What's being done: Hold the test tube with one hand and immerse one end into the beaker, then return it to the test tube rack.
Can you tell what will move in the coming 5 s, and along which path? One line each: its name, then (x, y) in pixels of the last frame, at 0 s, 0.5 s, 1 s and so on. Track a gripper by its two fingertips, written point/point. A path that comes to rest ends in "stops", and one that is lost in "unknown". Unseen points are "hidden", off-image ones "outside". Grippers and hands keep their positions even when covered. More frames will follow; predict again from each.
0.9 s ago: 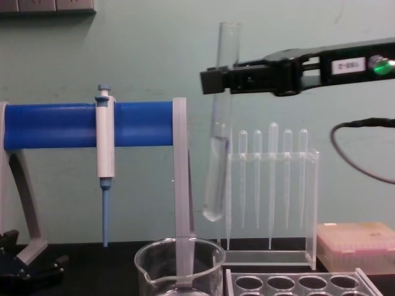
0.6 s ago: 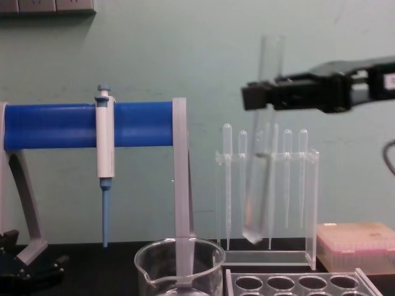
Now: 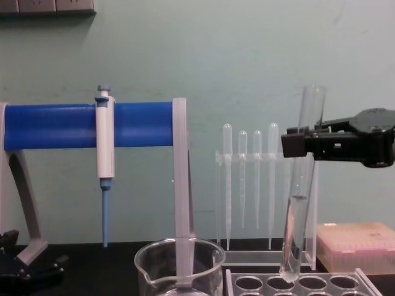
glass test tube: (302, 184) (307, 200) (304, 216) (301, 228) (299, 240) (297, 251) (296, 260) (295, 268) (296, 269) (285, 274) (284, 275)
robot's right gripper: (289, 149)/(293, 143) (294, 165)/(298, 159) (291, 183)/(295, 176) (290, 195)/(294, 188) (283, 207)/(287, 200) (283, 219)/(288, 212) (283, 230)/(288, 222) (281, 240)/(286, 231) (281, 240)/(286, 231) (273, 248)/(289, 223) (275, 176)/(302, 152)

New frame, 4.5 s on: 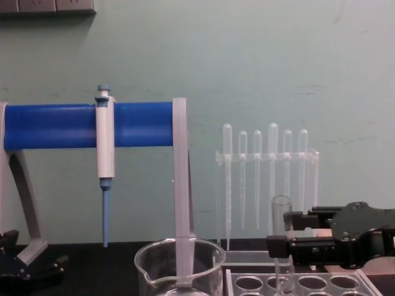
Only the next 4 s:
robot's right gripper: (273, 248)/(289, 223) (275, 176)/(302, 152) (373, 179)/outside outside outside stops

